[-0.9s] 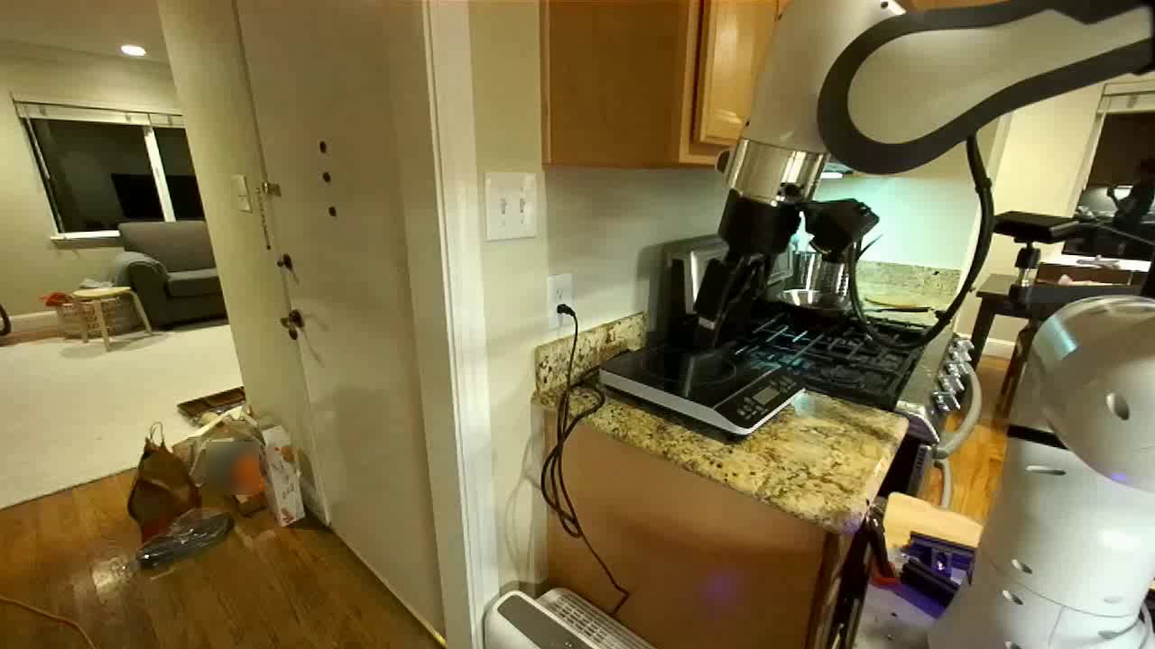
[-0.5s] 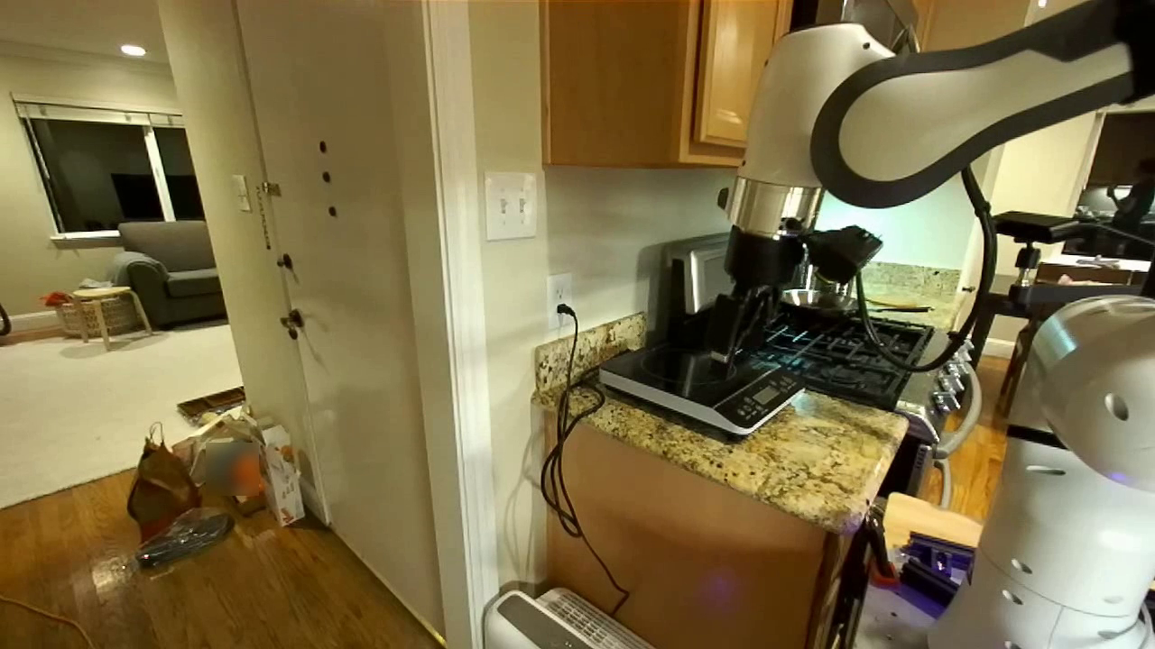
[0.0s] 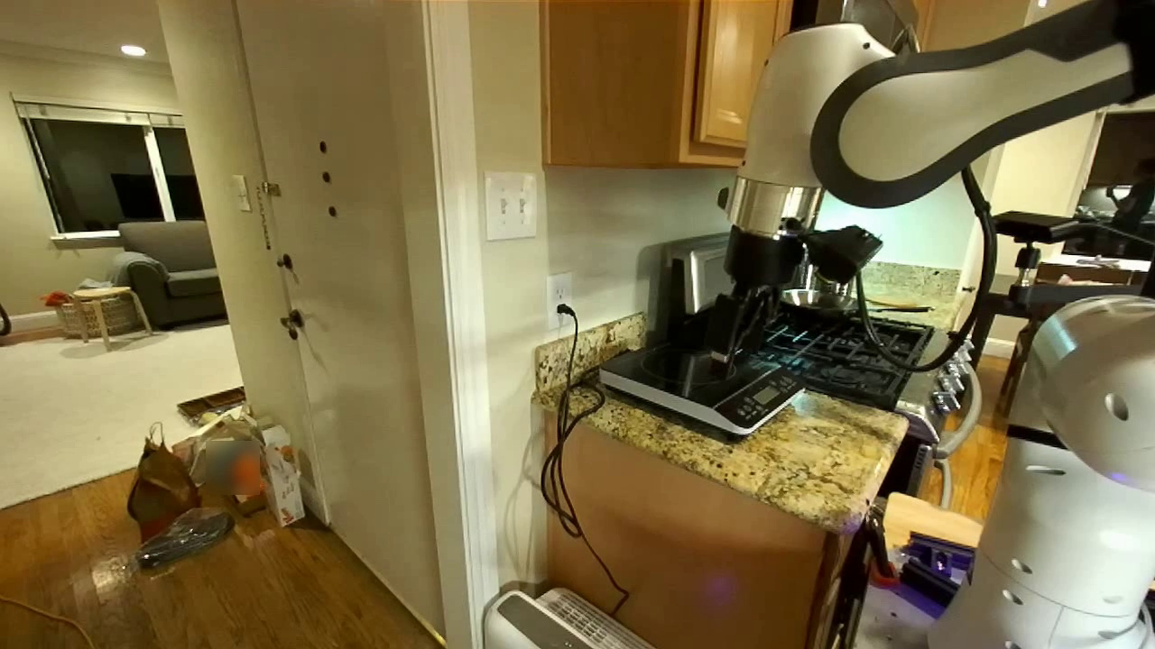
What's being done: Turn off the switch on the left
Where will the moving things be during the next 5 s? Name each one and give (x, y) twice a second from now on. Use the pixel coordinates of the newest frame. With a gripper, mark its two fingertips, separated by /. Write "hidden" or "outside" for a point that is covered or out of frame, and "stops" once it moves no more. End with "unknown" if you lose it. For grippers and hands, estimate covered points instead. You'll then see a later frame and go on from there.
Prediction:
gripper: (746, 349)/(719, 373) (729, 329)/(697, 350) (686, 308)/(645, 320) (632, 286)/(585, 287) (628, 284)/(579, 284) (620, 282)/(569, 272) (599, 258)/(550, 235) (585, 247)/(542, 215) (586, 248)/(542, 216) (584, 241)/(550, 206) (573, 245)/(545, 209)

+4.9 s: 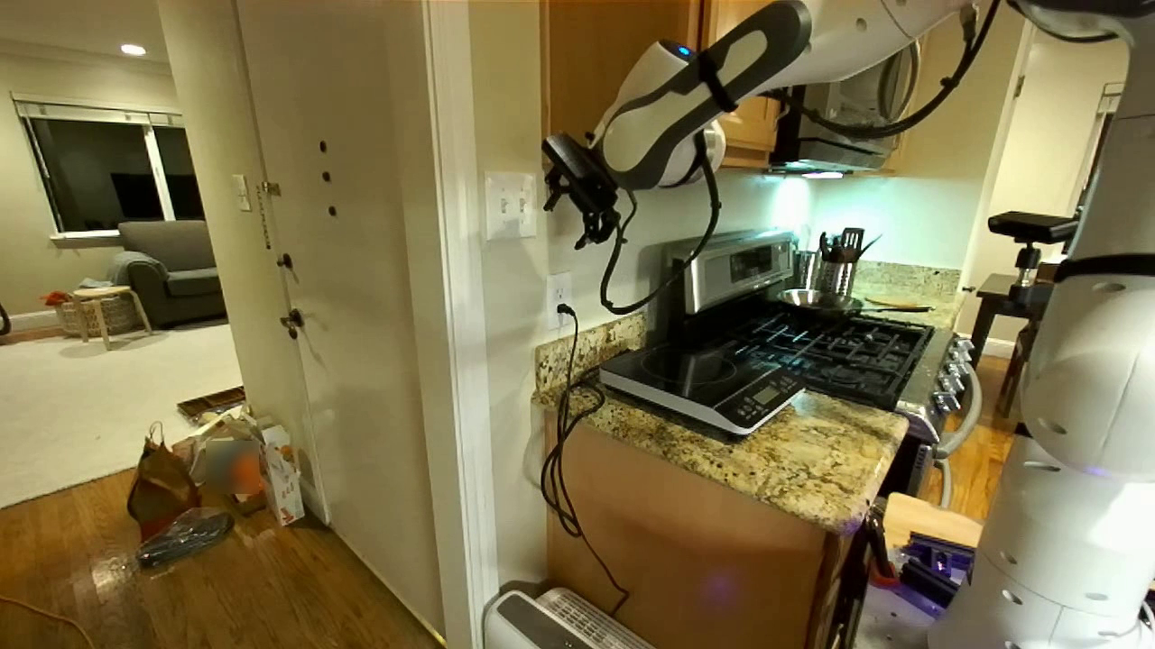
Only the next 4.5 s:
gripper: (577, 245)/(548, 209) (547, 240)/(520, 203) (538, 230)/(513, 192) (534, 231)/(510, 192) (530, 238)/(507, 201) (531, 240)/(507, 203) (531, 243)/(506, 207) (532, 278)/(505, 245) (541, 270)/(500, 242) (583, 271)/(530, 255)

